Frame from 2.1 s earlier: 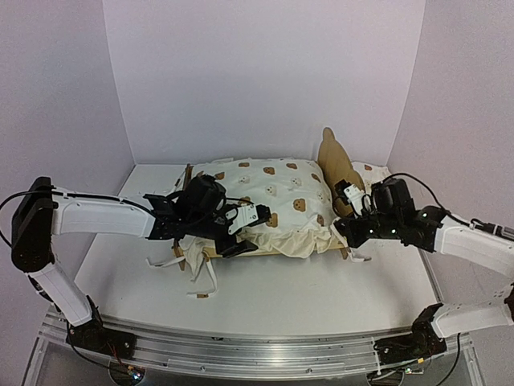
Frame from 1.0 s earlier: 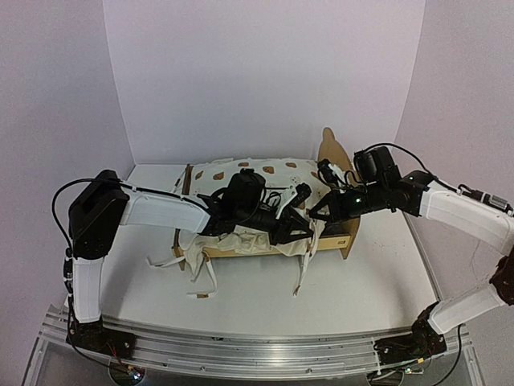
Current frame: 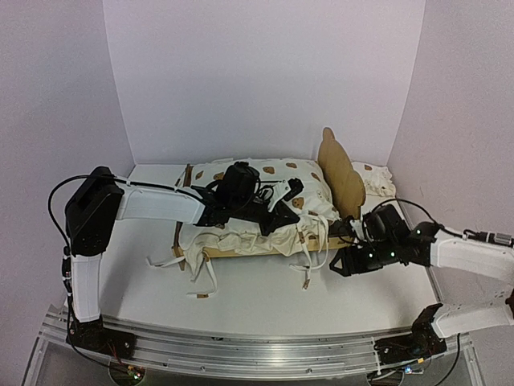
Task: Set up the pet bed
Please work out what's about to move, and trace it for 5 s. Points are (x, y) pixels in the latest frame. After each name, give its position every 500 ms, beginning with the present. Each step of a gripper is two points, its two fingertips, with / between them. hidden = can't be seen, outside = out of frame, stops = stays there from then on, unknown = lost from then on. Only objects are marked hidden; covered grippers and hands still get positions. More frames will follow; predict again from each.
robot's left gripper: (297, 220)/(297, 220) (297, 220)/(297, 220) (283, 212)/(283, 212) (278, 202)/(278, 202) (279, 203)/(279, 203) (279, 203)/(279, 203) (281, 205)/(281, 205) (285, 209)/(285, 209) (285, 209)/(285, 209) (284, 208)/(284, 208) (283, 213)/(283, 213)
robot's right gripper: (331, 266)/(349, 263) (317, 263)/(329, 264) (326, 218)/(326, 218) (328, 209)/(329, 208) (324, 210)/(325, 210) (319, 228)/(320, 228) (318, 233)/(331, 227) (328, 226)/(333, 224) (320, 233)/(321, 233) (316, 237)/(316, 237) (310, 245)/(321, 243)

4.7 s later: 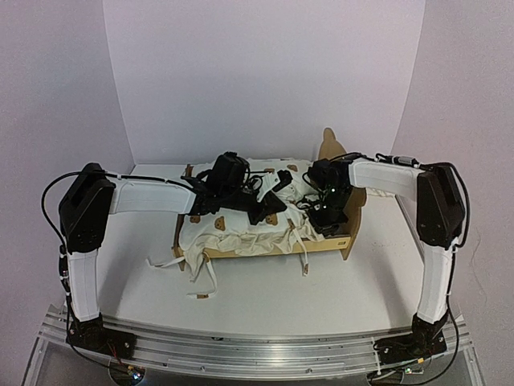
robot's left gripper: (284, 208)/(284, 208) (281, 217)/(281, 217) (279, 215)/(279, 215) (278, 213)/(278, 213) (277, 212)/(277, 212) (274, 209)/(274, 209) stops
robot's right gripper: (317, 240)/(318, 240) (308, 246)/(322, 243) (322, 227)/(338, 224) (321, 243)/(330, 240) (325, 234)/(325, 234) (324, 202)/(325, 202) (320, 212)/(321, 212) (316, 222)/(317, 222) (317, 234)/(329, 232) (316, 262)/(329, 253) (322, 265)/(336, 258)

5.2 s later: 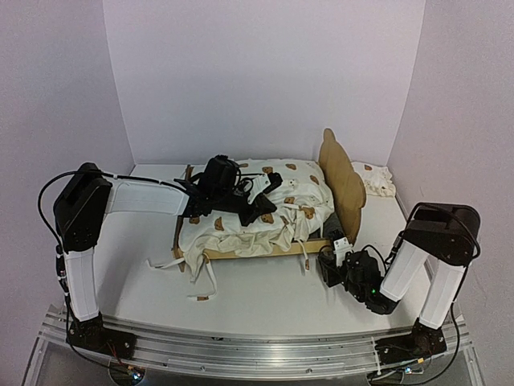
robot's left gripper: (274, 209)/(274, 209) (275, 210)/(275, 210) (300, 240)/(300, 240) (322, 264)/(322, 264) (317, 259)/(319, 272) (298, 258)/(300, 274) (293, 259)/(293, 273) (293, 262)/(293, 276) (320, 250)/(315, 272) (323, 258)/(321, 271) (322, 258)/(322, 258)
robot's right gripper: (319, 256)/(334, 251) (330, 252)/(330, 252) (345, 263)/(345, 263) (360, 283)/(361, 283) (342, 284)/(355, 280) (337, 280)/(341, 279) (361, 296)/(361, 296) (357, 287)/(357, 287) (326, 270)/(327, 270) (323, 261)/(323, 261) (325, 262)/(331, 261)

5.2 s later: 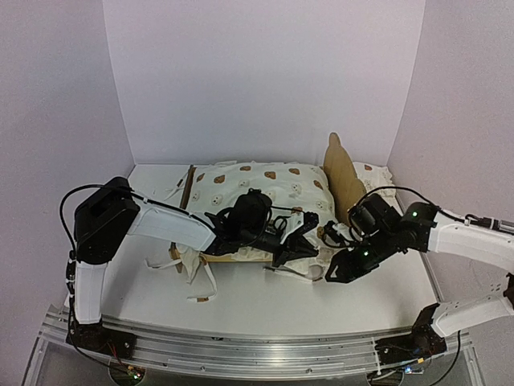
robot's left gripper: (316, 253)/(316, 253) (309, 233)/(309, 233) (309, 233)/(309, 233) (307, 235)/(307, 235) (308, 258)/(308, 258) (305, 285)/(305, 285) (311, 288)/(305, 302) (315, 280)/(311, 296) (323, 282)/(321, 291) (323, 284)/(323, 284) (329, 276)/(329, 276)
robot's right gripper: (326, 279)/(336, 275) (303, 290)/(310, 279) (297, 280)/(304, 271) (305, 288)/(305, 288) (324, 290)/(324, 289) (335, 286)/(335, 286) (340, 278)/(341, 278) (333, 289)/(334, 289) (330, 282)/(330, 282) (339, 289)/(343, 289) (343, 274)/(350, 273)

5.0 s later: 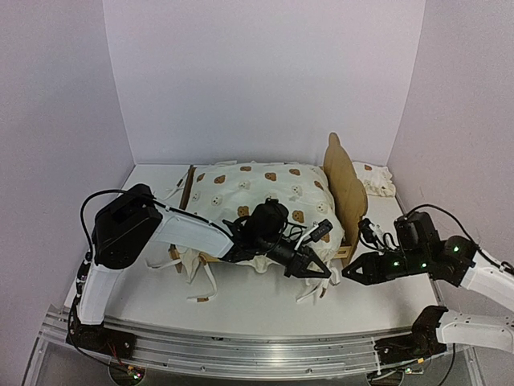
robot's left gripper: (329, 276)/(329, 276) (332, 272)/(332, 272) (333, 264)/(333, 264) (332, 265)/(332, 265) (332, 266)/(332, 266) (331, 250)/(331, 263) (322, 260)/(326, 263) (329, 263)/(334, 266) stops
robot's right gripper: (343, 274)/(350, 273) (330, 280)/(335, 280) (334, 269)/(342, 268) (338, 268)/(347, 267) (332, 266)/(333, 265) (341, 274)/(341, 274) (346, 270)/(346, 270) (345, 272)/(345, 272) (345, 271)/(345, 271) (345, 271)/(345, 271) (349, 280)/(349, 280)

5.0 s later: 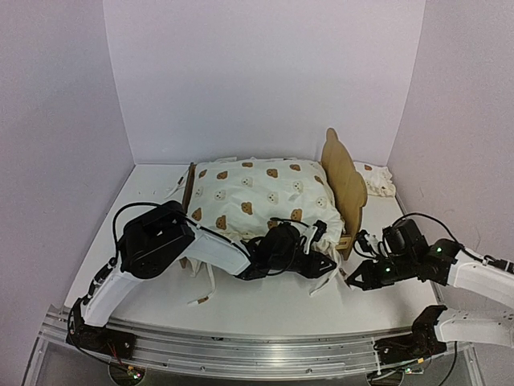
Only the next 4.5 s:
robot's left gripper: (328, 263)/(334, 265) (330, 258)/(335, 260) (332, 257)/(332, 257) (325, 261)/(325, 261) (325, 261)/(325, 261) (324, 262)/(324, 262) (326, 260)/(326, 260) (326, 260)/(326, 260) (316, 272)/(317, 276) (312, 256)/(311, 265)
robot's right gripper: (349, 280)/(349, 280) (347, 278)/(347, 278) (345, 264)/(346, 264) (342, 251)/(342, 251) (335, 255)/(335, 255) (329, 258)/(329, 258) (333, 254)/(333, 254) (323, 260)/(323, 260) (320, 264)/(320, 264) (319, 262)/(319, 262)

